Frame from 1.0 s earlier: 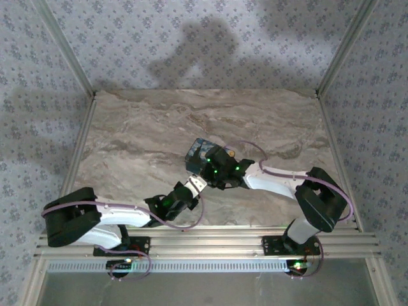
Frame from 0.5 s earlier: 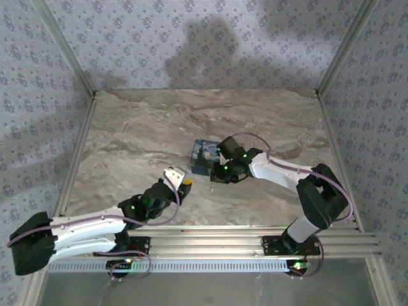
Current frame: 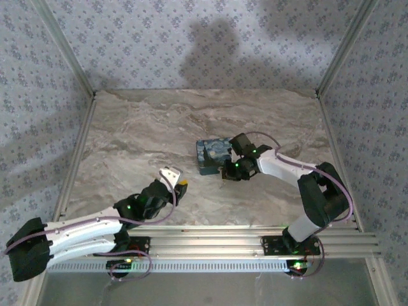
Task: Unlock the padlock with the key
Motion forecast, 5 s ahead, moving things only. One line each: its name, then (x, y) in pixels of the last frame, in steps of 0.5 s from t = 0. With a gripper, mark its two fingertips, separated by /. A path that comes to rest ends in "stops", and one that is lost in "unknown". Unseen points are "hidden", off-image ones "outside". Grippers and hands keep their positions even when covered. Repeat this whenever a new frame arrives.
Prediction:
small blue padlock with key: (223, 176) (226, 175) (229, 173) (230, 170) (231, 166) (234, 163) (238, 162) hidden hidden hidden hidden
robot's left gripper: (178, 177)/(185, 181) (178, 179)/(186, 183) (178, 179)/(186, 183) (177, 178)/(184, 182) (175, 180)/(183, 183) (173, 181)/(182, 185) (157, 161)/(170, 165) (138, 159)/(153, 158) (133, 156)/(146, 151) (136, 152)/(149, 147) (137, 146)/(149, 141)
robot's right gripper: (224, 177)/(225, 178) (229, 173)/(230, 174) (229, 173)/(230, 174) (230, 170)/(231, 171) (231, 165)/(232, 166) (235, 163)/(236, 163) (243, 158)/(244, 158) (205, 142)/(206, 142) (169, 125)/(170, 125) stops

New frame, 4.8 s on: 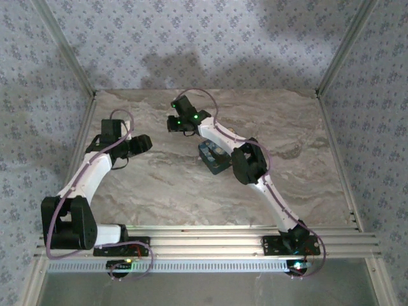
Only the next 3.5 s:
robot's left gripper: (137, 148)/(149, 143) (136, 147)/(149, 142) (121, 141)/(143, 138) (121, 155)/(142, 153) (122, 147)/(143, 147) (119, 148)/(140, 147) stops
robot's right gripper: (170, 125)/(171, 125) (168, 127)/(177, 126) (188, 104)/(207, 101) (266, 146)/(290, 150) (281, 157)/(304, 162) (280, 151)/(301, 156) (276, 144)/(298, 146) (275, 144)/(297, 147)

